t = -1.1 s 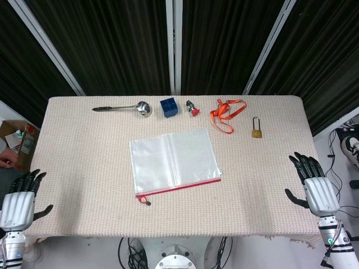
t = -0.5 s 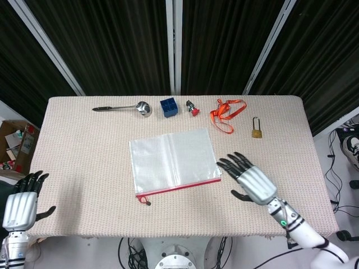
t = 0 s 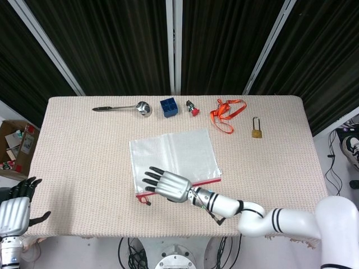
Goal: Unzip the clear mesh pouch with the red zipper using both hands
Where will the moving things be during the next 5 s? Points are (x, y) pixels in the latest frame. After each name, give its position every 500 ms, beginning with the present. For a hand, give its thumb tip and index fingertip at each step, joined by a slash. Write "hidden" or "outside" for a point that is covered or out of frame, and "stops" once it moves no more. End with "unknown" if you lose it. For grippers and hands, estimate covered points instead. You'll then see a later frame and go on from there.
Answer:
left robot hand: (50, 212)/(42, 179) (52, 212)/(44, 180) (53, 212)/(44, 180) (53, 214)/(44, 182) (57, 212)/(48, 180) (92, 191)/(88, 161) (130, 183)/(128, 155) (140, 184)/(136, 163) (144, 182)/(139, 166) (143, 180)/(139, 168) (140, 178)/(139, 166)
right robot hand: (154, 193)/(145, 188) (142, 199)/(133, 194) (138, 201)/(128, 197) (137, 203)/(127, 199) (134, 205)/(124, 201) (135, 194)/(127, 189) (138, 183)/(130, 177) (137, 180)/(129, 175) (137, 179)/(128, 173) (136, 177)/(128, 171) (139, 176)/(132, 170)

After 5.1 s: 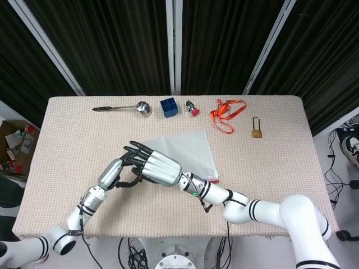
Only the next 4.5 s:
clear mesh pouch with red zipper: (171, 157) (168, 159) (166, 161) (164, 162) (163, 164) (162, 164) (162, 163) (161, 160) (161, 158) (164, 159)
left robot hand: (140, 177)/(139, 165) (137, 174)/(136, 167) (134, 170)/(133, 166) (129, 167)/(129, 163) (124, 163)/(123, 158) (119, 159)/(118, 154) (117, 156)/(116, 151) (116, 153)/(114, 148) (113, 152)/(111, 147) (119, 159)/(121, 147)
right robot hand: (140, 176)/(132, 170) (143, 175)/(137, 169) (145, 173)/(139, 168) (147, 173)/(143, 168) (152, 174)/(148, 170) (164, 177)/(160, 173) (183, 182)/(180, 178) (198, 188)/(195, 183) (209, 191)/(206, 186) (211, 189)/(207, 184)

